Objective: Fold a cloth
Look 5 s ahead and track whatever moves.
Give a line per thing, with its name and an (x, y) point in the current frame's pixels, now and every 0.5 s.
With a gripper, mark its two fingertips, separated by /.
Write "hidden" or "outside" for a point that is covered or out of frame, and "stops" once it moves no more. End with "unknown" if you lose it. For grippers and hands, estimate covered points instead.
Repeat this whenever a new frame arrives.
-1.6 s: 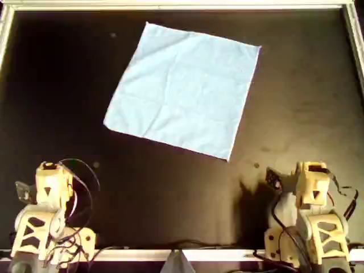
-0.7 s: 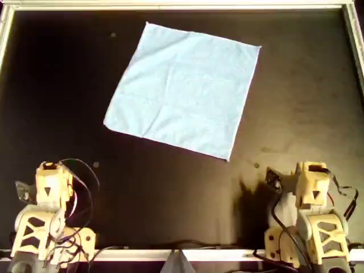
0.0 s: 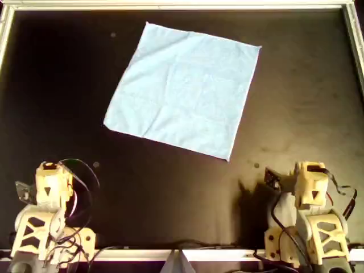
left gripper: (60, 182)/(64, 182) (60, 170)/(63, 170) (59, 158)/(62, 158) (62, 150)/(65, 150) (80, 149)/(85, 152) (95, 139)/(101, 145) (100, 133)/(106, 141) (104, 127)/(110, 136) (107, 123)/(112, 131) (110, 121)/(114, 128) (111, 123)/(114, 126)
right gripper: (296, 178)/(293, 179) (295, 163)/(291, 164) (294, 149)/(290, 149) (290, 137)/(286, 138) (272, 144)/(269, 147) (249, 154)/(249, 161) (237, 152)/(238, 163) (232, 150)/(232, 162) (227, 148)/(228, 159) (223, 147)/(225, 156) (222, 149)/(224, 153)

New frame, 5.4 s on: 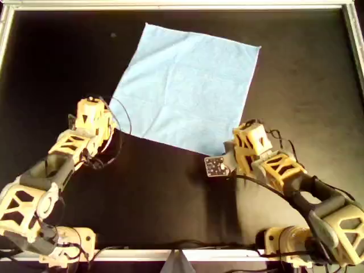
light blue cloth: (183, 92) (177, 96) (169, 101) (168, 100) (169, 91) (169, 84) (169, 80) (169, 76) stops
left gripper: (111, 125)/(113, 127) (106, 140)/(108, 143) (102, 153)/(104, 155) (101, 143)/(103, 146) (108, 120)/(110, 122) (112, 94)/(114, 96) (112, 79)/(114, 81) (113, 64)/(115, 67) (115, 56)/(117, 59) (108, 50)/(111, 59) (104, 50)/(108, 58)
right gripper: (222, 151)/(224, 153) (222, 151)/(224, 153) (232, 147)/(233, 150) (234, 143)/(235, 146) (230, 115)/(231, 118) (222, 93)/(223, 95) (216, 75)/(217, 77) (219, 58)/(220, 60) (224, 49)/(225, 52) (226, 42)/(225, 52) (231, 40)/(229, 51)

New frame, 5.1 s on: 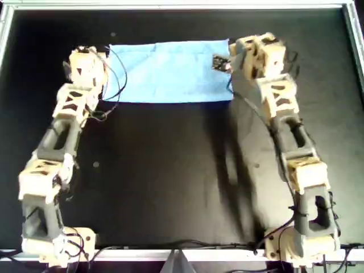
left gripper: (103, 49)/(107, 57) (30, 94)/(36, 98) (4, 139)/(9, 142) (25, 143)/(31, 147) (56, 138)/(62, 142) (81, 129)/(87, 134) (95, 115)/(102, 121) (101, 104)/(108, 111) (104, 97)/(110, 104) (106, 94)/(111, 101) (108, 94)/(111, 97)
right gripper: (232, 40)/(230, 51) (298, 26)/(293, 40) outside outside outside (254, 114)/(250, 124) (236, 112)/(234, 123) (229, 102)/(228, 113) (224, 94)/(225, 105) (222, 92)/(224, 101) (221, 92)/(222, 96)

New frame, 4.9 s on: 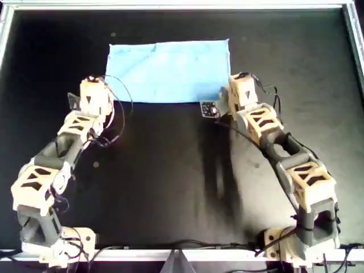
light blue cloth: (168, 73) (168, 73) (169, 80) (169, 86) (169, 93) (171, 107) (171, 117) (170, 120) stops
left gripper: (108, 93)/(111, 97) (108, 94)/(110, 97) (108, 103)/(110, 105) (107, 111)/(110, 113) (107, 119)/(109, 122) (108, 136)/(110, 138) (107, 144)/(109, 147) (103, 145)/(106, 149) (97, 145)/(101, 150) (85, 140)/(89, 144) (69, 132)/(72, 135)
right gripper: (221, 92)/(222, 96) (220, 93)/(221, 96) (223, 100)/(224, 102) (226, 106)/(227, 108) (229, 112)/(230, 114) (231, 128)/(232, 131) (232, 140)/(233, 143) (234, 141)/(235, 148) (241, 138)/(240, 147) (251, 137)/(248, 146) (254, 143)/(251, 152)

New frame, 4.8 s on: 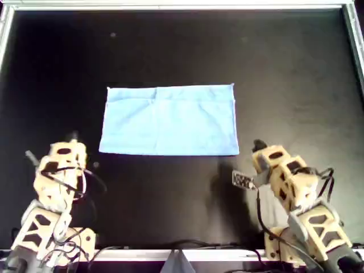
light blue cloth: (169, 121) (169, 121) (169, 121) (169, 121) (169, 121) (168, 120) (165, 119) (159, 117) (147, 117) (142, 118) (137, 119)
left gripper: (74, 133)/(78, 136) (61, 131)/(64, 133) (55, 130)/(59, 133) stops
right gripper: (257, 140)/(254, 148) (250, 147)/(248, 157) (239, 153)/(239, 163) (229, 149)/(231, 159) (226, 146)/(228, 153) (220, 141)/(221, 145) (206, 128)/(207, 131) (185, 116)/(187, 119) (148, 112)/(150, 115) (127, 121)/(128, 124) (110, 126)/(112, 131)

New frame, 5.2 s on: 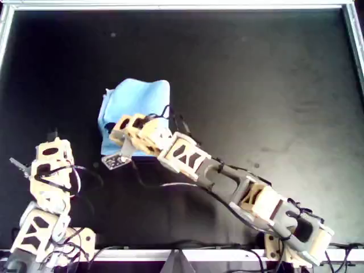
left gripper: (55, 130)/(59, 133) (55, 130)/(59, 133) (55, 130)/(59, 133) (55, 130)/(58, 133) (55, 131)/(59, 134) (60, 143)/(63, 145) (69, 166)/(73, 168) (67, 181)/(71, 182) (64, 185)/(67, 185) stops
right gripper: (106, 125)/(108, 133) (128, 105)/(129, 113) (266, 6)/(260, 15) (301, 35)/(296, 44) (305, 103)/(300, 109) (305, 130)/(301, 132) (299, 143)/(295, 146) (289, 156)/(286, 158) (299, 172)/(296, 172) (291, 174)/(287, 174) (296, 174)/(292, 175)

